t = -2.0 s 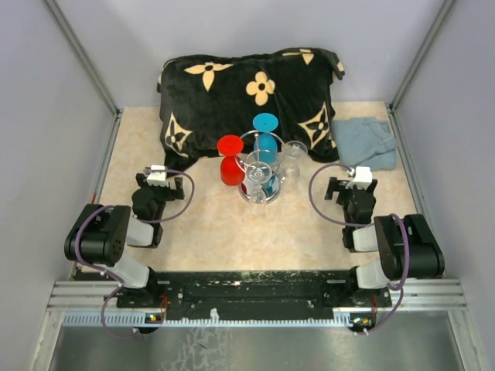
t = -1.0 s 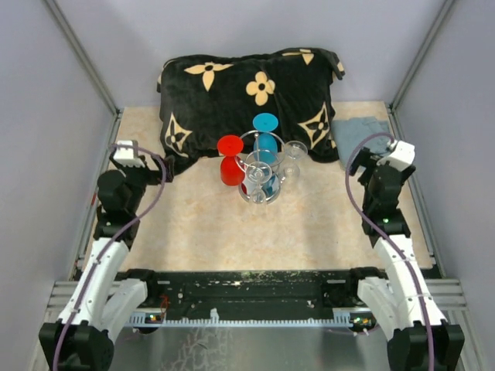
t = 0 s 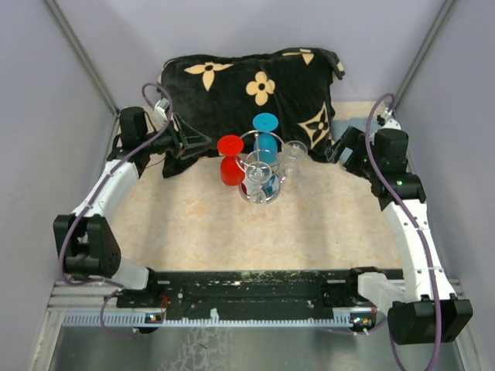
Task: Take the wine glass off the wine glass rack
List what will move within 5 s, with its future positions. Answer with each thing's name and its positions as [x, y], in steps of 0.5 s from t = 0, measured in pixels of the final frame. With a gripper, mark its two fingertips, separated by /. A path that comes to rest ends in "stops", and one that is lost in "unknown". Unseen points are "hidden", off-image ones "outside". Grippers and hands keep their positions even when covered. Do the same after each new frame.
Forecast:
red plastic wine glass: [231, 162] [231, 162] [231, 162] [227, 160] [229, 160] [227, 158] [219, 154] [198, 135] [197, 87] [246, 101] [282, 153]
robot's left gripper: [206, 147]/[210, 140] [213, 146]/[215, 139] [219, 146]/[221, 140] [222, 145]/[223, 144] [221, 146]/[221, 146] [215, 141]/[215, 141] [206, 140]/[206, 140] [181, 120]/[181, 120] [194, 97]/[194, 97] [238, 147]/[238, 147] [259, 197]/[259, 197]
robot's right gripper: [328, 151]/[353, 162] [327, 152]/[351, 163] [326, 152]/[351, 163] [327, 153]/[352, 164] [328, 153]/[353, 164] [328, 154]/[353, 166] [329, 154]/[355, 166] [330, 146]/[355, 157] [320, 97]/[345, 106] [317, 94]/[340, 101] [316, 110]/[335, 113]

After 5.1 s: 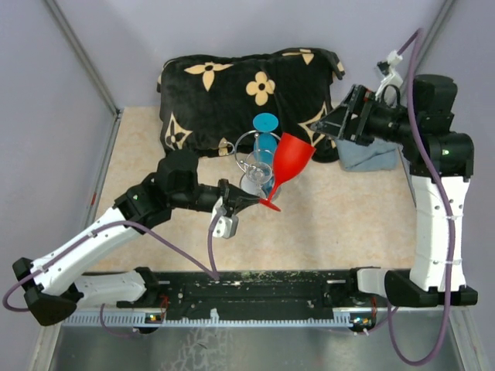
red plastic wine glass: [289, 164] [298, 173] [307, 181] [329, 172] [365, 152] [363, 177] [358, 174] stops
robot's left gripper: [260, 201]/[260, 201] [267, 211]/[267, 211] [270, 215]/[270, 215] [283, 159]/[279, 195] [226, 85]/[250, 112] [192, 108]/[215, 115] [192, 115]/[213, 119] [193, 117]/[214, 122] [204, 146]/[220, 147] [224, 168]/[229, 163] [238, 176]/[242, 170]
robot's right gripper: [312, 125]/[331, 130] [307, 155]/[326, 158] [308, 176]/[312, 176] [325, 143]/[326, 143] [366, 137]/[367, 137] [358, 166]/[359, 166] [351, 165]/[352, 165] [343, 162]/[357, 166] [357, 128]/[380, 135] [346, 156]/[370, 164] [347, 158]/[371, 167]

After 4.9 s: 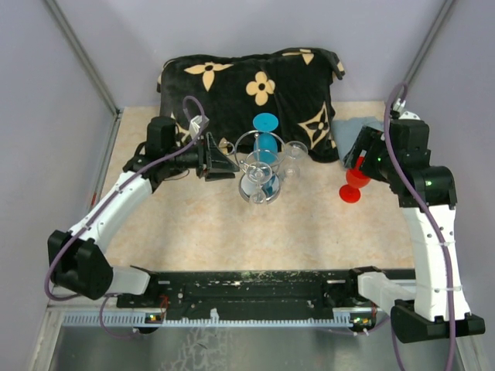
clear champagne flute: [258, 184] [258, 184] [258, 184] [258, 184] [258, 184] [261, 186] [261, 188] [259, 190] [258, 191] stops
robot's left gripper: [235, 175]/[239, 169] [241, 177]/[245, 171] [246, 177]/[249, 171] [248, 174]/[250, 170] [249, 173]/[250, 171] [249, 172]/[249, 172] [248, 174]/[248, 174] [246, 176]/[246, 176] [246, 177]/[246, 177] [245, 179]/[245, 179] [244, 182]/[244, 182]
robot's right gripper: [347, 158]/[371, 167] [346, 162]/[370, 171] [347, 163]/[372, 172] [347, 166]/[371, 175] [347, 167]/[371, 175] [347, 167]/[371, 176] [347, 168]/[371, 177] [347, 171]/[371, 180] [347, 171]/[371, 180] [337, 173]/[360, 181] [318, 171]/[336, 178]

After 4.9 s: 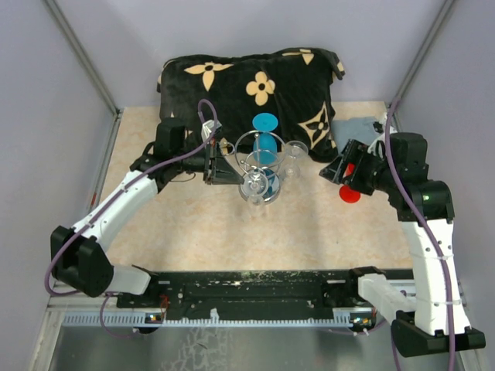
clear champagne flute: [256, 194] [256, 195] [255, 197] [255, 198] [254, 202] [257, 207] stops
robot's left gripper: [244, 181]/[244, 181] [244, 184]/[244, 184] [244, 185]/[244, 185] [243, 188]/[243, 188] [242, 191]/[242, 191] [243, 197]/[243, 197] stops
robot's right gripper: [322, 172]/[342, 179] [304, 174]/[319, 181] [286, 181]/[298, 187] [284, 179]/[297, 185] [284, 179]/[297, 184] [286, 179]/[299, 185] [284, 181]/[295, 187] [274, 191]/[282, 195] [261, 201]/[268, 204] [260, 203]/[262, 204] [260, 205]/[261, 205]

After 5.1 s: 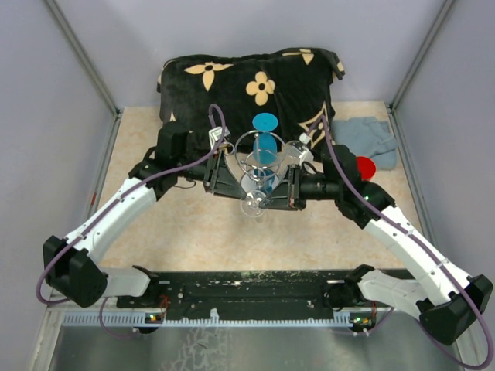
clear champagne flute: [255, 206] [254, 205] [255, 205] [255, 207] [272, 207] [288, 193] [298, 178] [303, 181] [304, 181] [308, 180] [320, 175]
robot's left gripper: [245, 197]/[246, 195] [247, 201]/[247, 199] [248, 202]/[248, 202] [248, 205]/[248, 205] [254, 207]/[254, 207] [261, 206]/[261, 206] [268, 200]/[268, 200] [270, 212]/[270, 212] [270, 216]/[270, 216] [271, 216]/[269, 219] [277, 185]/[270, 221]
robot's right gripper: [260, 205]/[261, 205] [260, 203]/[260, 203] [260, 203]/[260, 203] [269, 193]/[274, 195] [282, 188]/[290, 192] [313, 171]/[325, 180] [302, 171]/[315, 188] [301, 161]/[309, 182] [301, 155]/[305, 174] [304, 161]/[306, 174] [320, 154]/[325, 167]

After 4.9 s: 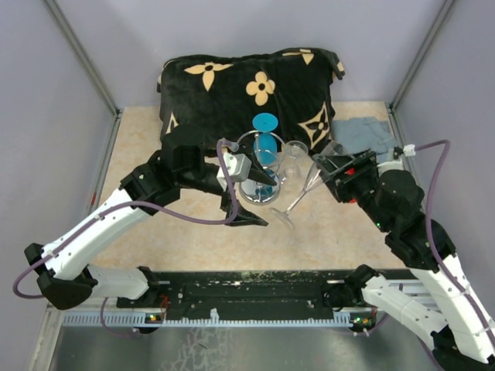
clear champagne flute: [314, 178] [358, 162] hidden hidden [400, 167] [393, 157] [376, 155] [351, 157] [335, 163] [330, 169] [329, 174]
robot's left gripper: [277, 187]/[268, 223] [275, 177]/[273, 210] [276, 175]/[273, 208] [277, 177]/[275, 208] [276, 175]/[274, 205] [285, 170]/[286, 196] [284, 169]/[286, 195] [284, 172]/[287, 196] [284, 170]/[288, 193] [284, 167]/[289, 189] [283, 160]/[289, 179]
robot's right gripper: [316, 157]/[320, 169] [370, 140]/[386, 152] [395, 146]/[414, 157] [425, 150]/[441, 162] [407, 148]/[424, 158] [399, 126]/[418, 133] [376, 133]/[395, 136] [337, 138]/[357, 137] [339, 140]/[357, 142] [332, 154]/[350, 157] [329, 159]/[346, 161]

